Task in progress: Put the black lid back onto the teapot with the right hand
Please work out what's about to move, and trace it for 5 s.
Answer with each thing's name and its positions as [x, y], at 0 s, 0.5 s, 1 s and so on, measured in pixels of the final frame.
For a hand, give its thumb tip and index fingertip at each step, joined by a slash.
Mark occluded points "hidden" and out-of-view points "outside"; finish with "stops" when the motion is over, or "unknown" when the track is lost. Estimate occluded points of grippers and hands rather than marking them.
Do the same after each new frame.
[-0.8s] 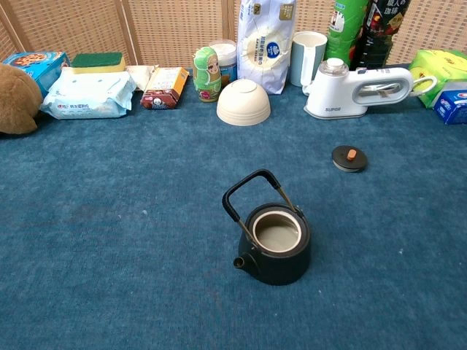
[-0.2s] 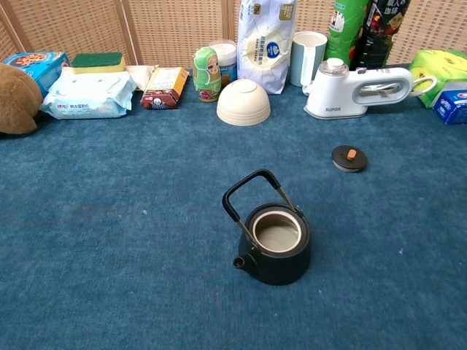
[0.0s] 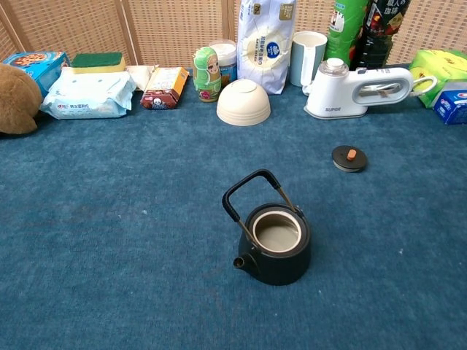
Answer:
black lid with orange knob: [350, 158] [350, 158] [350, 158] [350, 158] [350, 158] [350, 158] [350, 158] [349, 159] [347, 149] [357, 136] [370, 148]
five-fingered robot hand: outside [434, 163]/[403, 105] [378, 162]/[355, 120] [367, 165]/[346, 126] [358, 168]/[338, 133] [352, 171]/[336, 143] [351, 169]/[337, 144] [349, 171]/[336, 147] [350, 160]/[333, 133] [366, 149]/[344, 121] [382, 164]/[352, 129]

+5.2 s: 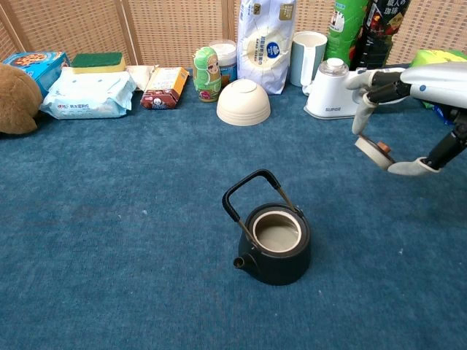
black lid with orange knob: [376, 152] [370, 173] [342, 207] [310, 213] [290, 220] [288, 212] [289, 214] [279, 229] stops
five-fingered robot hand: [389, 169]/[355, 132] [386, 191]/[347, 152] [360, 227]/[318, 186] [327, 232]/[289, 192] [304, 240]/[269, 200] [303, 232]/[267, 191] [302, 233]/[268, 193] [302, 233]/[252, 173] [318, 211]/[264, 147] [373, 157]/[318, 89] [422, 124]/[367, 49]

